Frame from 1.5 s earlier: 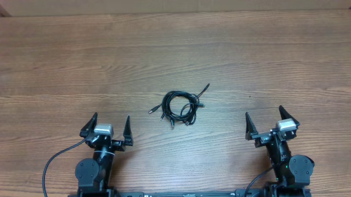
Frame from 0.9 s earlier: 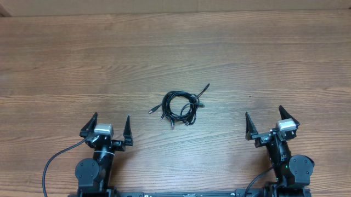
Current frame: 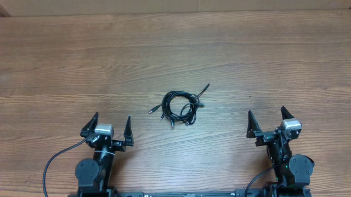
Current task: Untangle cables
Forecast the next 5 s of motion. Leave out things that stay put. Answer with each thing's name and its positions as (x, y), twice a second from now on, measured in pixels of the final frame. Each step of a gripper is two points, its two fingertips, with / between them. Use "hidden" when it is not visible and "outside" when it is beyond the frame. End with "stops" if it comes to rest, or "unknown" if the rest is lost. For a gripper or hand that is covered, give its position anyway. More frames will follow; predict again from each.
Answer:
tangled black cables: (180, 106) (180, 106) (180, 106) (180, 106) (180, 106) (181, 106) (182, 107) (181, 109) (185, 100) (193, 83) (174, 91)
robot's left gripper: (98, 114)/(128, 117) (109, 114)/(137, 118) (131, 76)/(162, 89) (141, 85)/(170, 85) (155, 108)/(179, 105) (163, 112)/(180, 110) (167, 111)/(170, 111) (163, 119)/(164, 119) (186, 74)/(186, 74) (183, 57)/(183, 57) (170, 39)/(170, 39)
robot's right gripper: (251, 111)/(281, 107) (246, 117)/(274, 111) (258, 89)/(291, 82) (253, 96)/(283, 90) (253, 97)/(283, 91) (253, 97)/(283, 92) (253, 99)/(283, 93) (254, 97)/(282, 92) (259, 92)/(280, 88) (264, 78)/(264, 78) (240, 71)/(240, 71)

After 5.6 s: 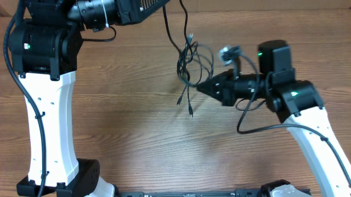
tangled black cables: (189, 57) (173, 78) (176, 72) (179, 66) (185, 61) (52, 125) (81, 107) (127, 112) (174, 117) (185, 118) (189, 115)
robot's left gripper: outside outside outside outside (88, 43)/(88, 43) (36, 65)/(36, 65) (93, 26)/(94, 26) (122, 24)/(150, 24) (96, 38)/(131, 34) (96, 50)/(131, 48) (95, 50)/(131, 50)
robot's right gripper: (196, 88)/(196, 88) (192, 71)/(199, 67) (183, 68)/(191, 73) (189, 65)/(189, 65) (279, 31)/(279, 31) (340, 33)/(340, 33) (287, 44)/(287, 44) (266, 60)/(289, 61) (211, 104)/(228, 99) (192, 114)/(199, 108) (197, 87)/(197, 86)

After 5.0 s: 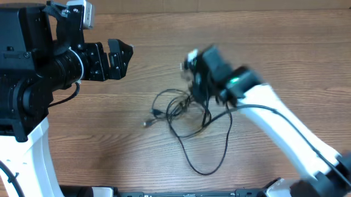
tangled black cables: (189, 115) (213, 84) (217, 93) (214, 92) (216, 93) (213, 94) (194, 97) (156, 101) stops
robot's left gripper: (95, 50)/(131, 50) (96, 52)/(132, 54) (151, 54)/(167, 80) (190, 69)/(195, 83) (200, 62)/(204, 79) (211, 71)/(211, 71) (155, 34)/(155, 34) (116, 27)/(116, 27) (115, 29)/(115, 29) (116, 41)/(116, 41) (117, 44)/(117, 44)
robot's right gripper: (197, 87)/(197, 86) (221, 0)/(221, 0) (219, 13)/(219, 13) (219, 17)/(219, 17) (219, 20)/(219, 20) (221, 24)/(221, 24) (246, 21)/(290, 16) (189, 70)/(214, 62) (148, 91)/(167, 88) (155, 79)/(177, 82) (158, 91)/(179, 95)

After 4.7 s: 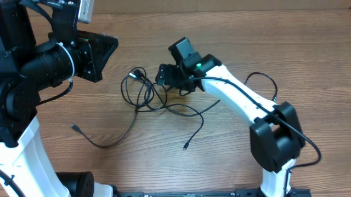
tangled black cables: (156, 102) (156, 102) (156, 102) (166, 95) (184, 83) (203, 78) (222, 77) (205, 67) (180, 56) (161, 59) (190, 78)
robot's left gripper: (116, 42)/(116, 42) (117, 44)/(117, 44) (117, 46)/(117, 46) (96, 44)/(96, 44) (82, 42)/(100, 43) (147, 35)/(164, 68) (194, 51)/(206, 79) (203, 64)/(203, 64) (181, 42)/(181, 42) (114, 37)/(114, 37) (90, 49)/(90, 49)
robot's right gripper: (157, 80)/(178, 84) (158, 93)/(175, 96) (161, 97)/(162, 97) (166, 71)/(166, 71) (197, 32)/(197, 31) (213, 29)/(213, 29) (235, 32)/(235, 32) (235, 37)/(235, 37) (237, 37)/(237, 37) (234, 32)/(234, 32) (233, 60)/(233, 60)

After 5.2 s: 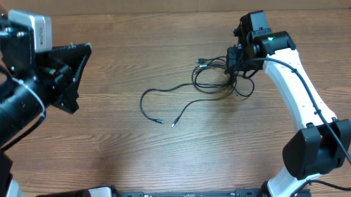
tangled black cables: (211, 84) (208, 62) (248, 86) (217, 86) (216, 88) (216, 88) (215, 88) (215, 90) (220, 88) (224, 85) (221, 87)
robot's left gripper: (89, 47)/(89, 47) (93, 49)/(93, 49) (132, 60)/(134, 62) (178, 53)/(193, 78) (179, 39)/(198, 60) (129, 14)/(168, 26) (121, 27)/(161, 35) (110, 37)/(150, 44) (131, 38)/(165, 55) (198, 51)/(203, 89) (201, 43)/(207, 78)
robot's right gripper: (232, 63)/(232, 63) (246, 9)/(246, 9) (248, 18)/(248, 18) (248, 22)/(252, 21) (250, 37)/(251, 37) (221, 81)/(233, 80) (211, 105)/(220, 106) (204, 61)/(205, 61) (237, 36)/(237, 35) (233, 33)/(233, 33) (246, 25)/(246, 25)

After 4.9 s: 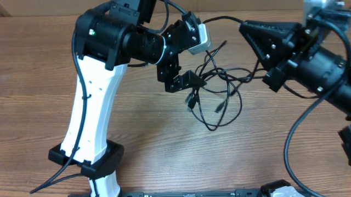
tangled black cables: (218, 86) (232, 88) (208, 74) (155, 74) (106, 73) (115, 74) (119, 76) (121, 79) (122, 82) (121, 85) (118, 76)
robot's left gripper: (199, 49)/(205, 82) (215, 19)/(224, 43) (197, 15)/(197, 15) (126, 6)/(126, 6) (112, 3)/(112, 3) (115, 4)/(115, 4) (125, 12)/(125, 12) (126, 27)/(126, 27) (129, 24)/(129, 24) (134, 27)/(134, 27) (127, 23)/(127, 23)
robot's right gripper: (243, 26)/(243, 26) (248, 27)/(248, 27) (238, 35)/(277, 23) (199, 46)/(224, 42) (176, 55)/(195, 43) (152, 79)/(165, 54) (153, 74)/(163, 52) (159, 59)/(159, 59) (158, 66)/(171, 42) (150, 67)/(161, 48) (148, 75)/(160, 54)

